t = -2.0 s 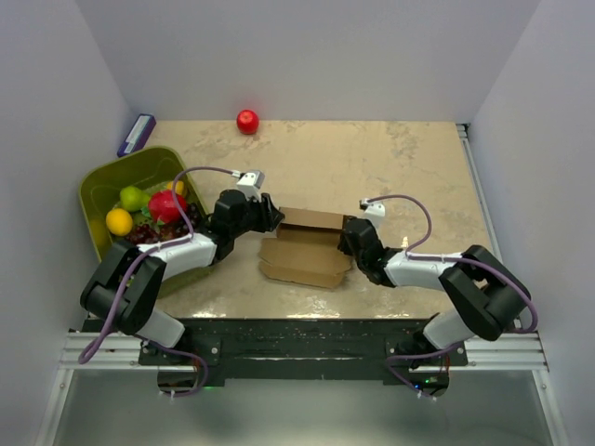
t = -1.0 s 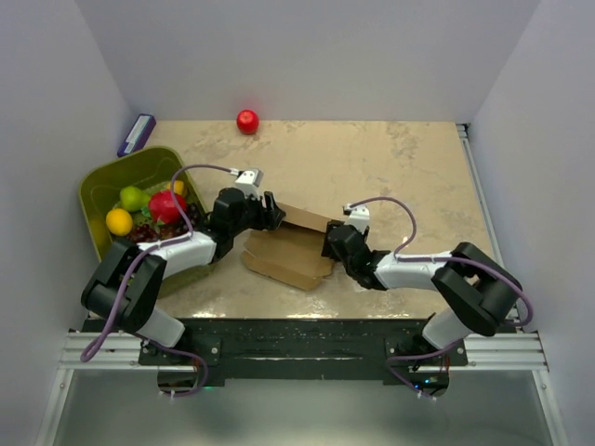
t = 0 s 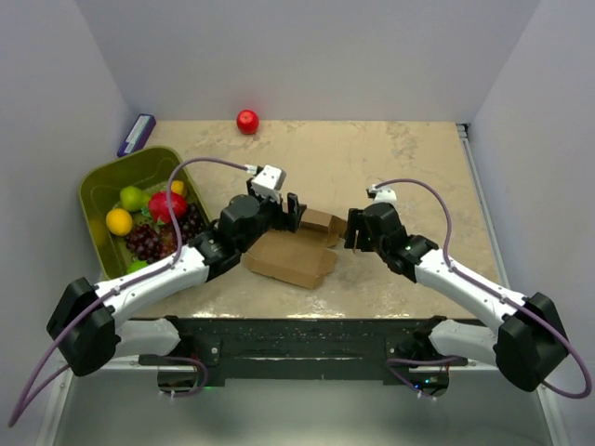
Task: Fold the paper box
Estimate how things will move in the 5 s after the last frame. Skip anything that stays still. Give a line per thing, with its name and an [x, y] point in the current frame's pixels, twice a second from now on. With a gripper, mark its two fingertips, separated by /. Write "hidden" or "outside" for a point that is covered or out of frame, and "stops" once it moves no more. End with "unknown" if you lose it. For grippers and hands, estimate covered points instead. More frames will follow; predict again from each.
brown cardboard box: [294, 244] [294, 243] [296, 242] [298, 239] [301, 234] stops
robot's left gripper: [280, 195]/[304, 205] [305, 251]/[321, 261] [309, 258]/[324, 268] [313, 254]/[327, 262] [316, 249]/[330, 256] [317, 250]/[332, 257] stops
robot's right gripper: [346, 234]/[370, 234] [349, 236]/[362, 235] [351, 236]/[358, 236] [352, 234]/[354, 234] [350, 236]/[350, 236] [347, 235]/[347, 235] [344, 236]/[344, 236] [358, 225]/[375, 227] [356, 229]/[362, 229] [351, 229]/[351, 229] [341, 235]/[342, 235]

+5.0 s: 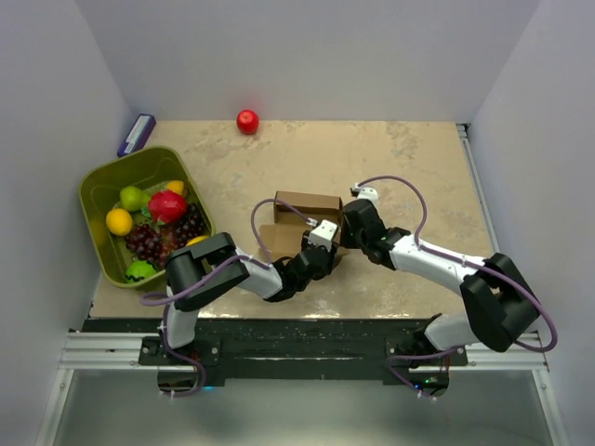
brown cardboard box: [301, 230] [294, 233] [285, 241] [286, 227] [291, 227] [292, 233] stops
robot's left gripper: [320, 248]/[334, 255] [311, 245]/[328, 252] [305, 258]/[328, 273] [282, 233]/[309, 247] [244, 185]/[271, 187] [254, 193]/[271, 194] [262, 192]/[270, 193] [266, 194]/[272, 195] [261, 199]/[279, 202] [257, 189]/[284, 195] [285, 257]/[299, 265]

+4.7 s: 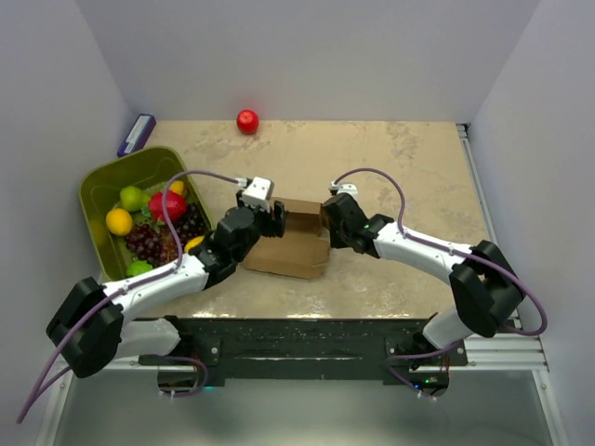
brown cardboard box: [287, 238] [290, 232] [292, 226] [293, 225] [293, 224] [291, 227] [289, 242] [289, 249] [291, 252] [294, 255] [295, 257]
robot's left gripper: [266, 204]/[287, 211] [297, 265]/[310, 274] [304, 254]/[317, 261] [306, 250]/[319, 257] [311, 249]/[324, 256] [315, 249]/[327, 256] [317, 251]/[329, 257] [315, 255]/[325, 261] [318, 266]/[325, 274] [320, 270]/[326, 277] [321, 270]/[327, 278]
robot's right gripper: [336, 237]/[336, 237] [335, 234]/[335, 234] [337, 229]/[338, 229] [340, 232]/[341, 232] [339, 234]/[340, 234] [329, 235]/[329, 235] [314, 232]/[318, 232] [329, 212]/[351, 214] [337, 238]/[356, 236] [326, 239]/[341, 233] [316, 238]/[331, 231]

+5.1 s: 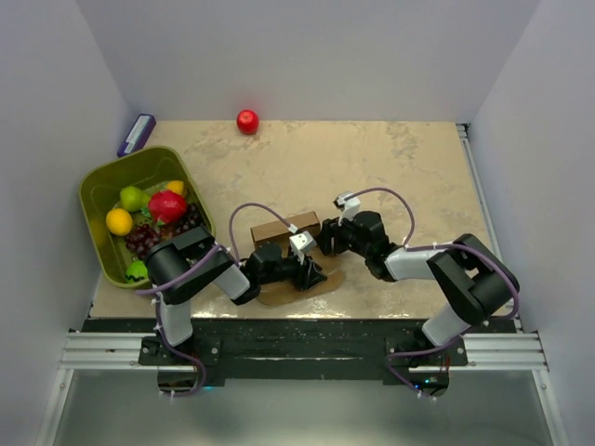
brown cardboard box: [295, 257] [296, 257] [300, 257] [308, 259] [314, 262] [313, 264] [311, 267] [309, 265] [307, 261] stops
robot's left gripper: [322, 270]/[327, 278] [322, 270]/[327, 277] [323, 267]/[333, 280] [305, 257]/[324, 275] [296, 243]/[317, 264] [267, 220]/[296, 230] [267, 226]/[295, 234] [268, 228]/[295, 234] [268, 229]/[296, 236] [267, 218]/[296, 228] [254, 216]/[285, 224]
robot's right gripper: [314, 238]/[328, 231] [311, 233]/[320, 229] [318, 227]/[319, 227] [329, 231]/[331, 231] [333, 232]/[334, 232] [330, 235]/[332, 234] [330, 237]/[331, 236] [329, 233]/[331, 233] [325, 237]/[340, 234] [330, 232]/[354, 230] [331, 221]/[346, 221]

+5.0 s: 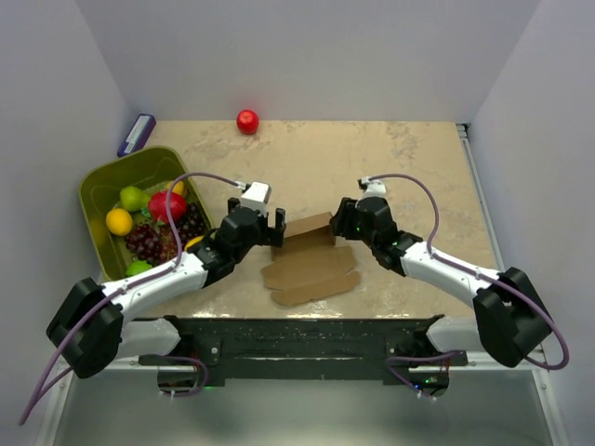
brown cardboard box: [309, 260] [309, 260] [308, 262] [308, 263] [309, 264] [309, 264] [314, 260] [322, 245] [322, 242] [316, 232] [307, 225]
robot's left gripper: [253, 217]/[284, 224] [248, 225]/[274, 230] [248, 232]/[271, 235] [246, 229]/[274, 235] [277, 219]/[302, 239] [287, 221]/[307, 244] [289, 221]/[299, 230] [281, 223]/[288, 227] [281, 226]/[287, 230] [276, 213]/[304, 228] [264, 177]/[291, 199]
robot's right gripper: [331, 220]/[346, 221] [332, 217]/[341, 218] [335, 219]/[337, 219] [338, 223]/[342, 224] [336, 212]/[362, 214] [346, 214]/[373, 216] [349, 218]/[376, 220] [351, 228]/[379, 231] [337, 240]/[359, 244] [347, 234]/[347, 234] [325, 211]/[326, 211]

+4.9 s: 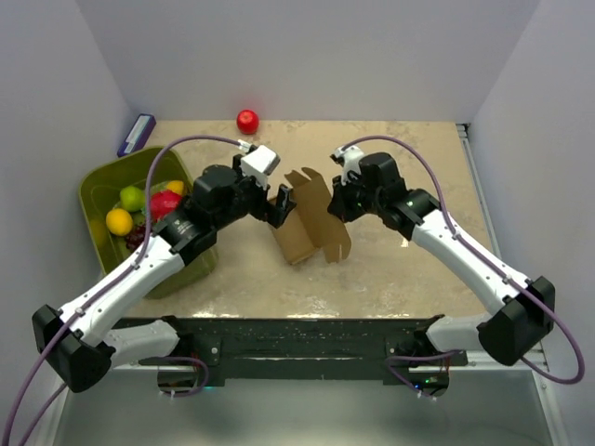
brown cardboard box: [310, 218] [300, 244] [303, 252] [301, 242] [299, 233] [301, 226] [305, 225] [307, 226] [308, 223] [307, 217] [312, 215]
robot's left gripper: [266, 182]/[294, 202] [263, 184]/[282, 210] [271, 201]/[284, 223] [276, 214]/[278, 218] [275, 217]/[275, 217] [269, 207]/[269, 207] [270, 206]/[270, 206] [271, 207]/[271, 207] [272, 205]/[272, 205] [273, 198]/[273, 198] [281, 201]/[281, 201]
robot's right gripper: [330, 208]/[330, 208] [324, 223]/[324, 223] [324, 230]/[324, 229] [324, 230]/[324, 229] [320, 222]/[335, 206] [348, 206]/[376, 192] [345, 215]/[363, 207] [348, 213]/[357, 208] [347, 213]/[347, 212] stops

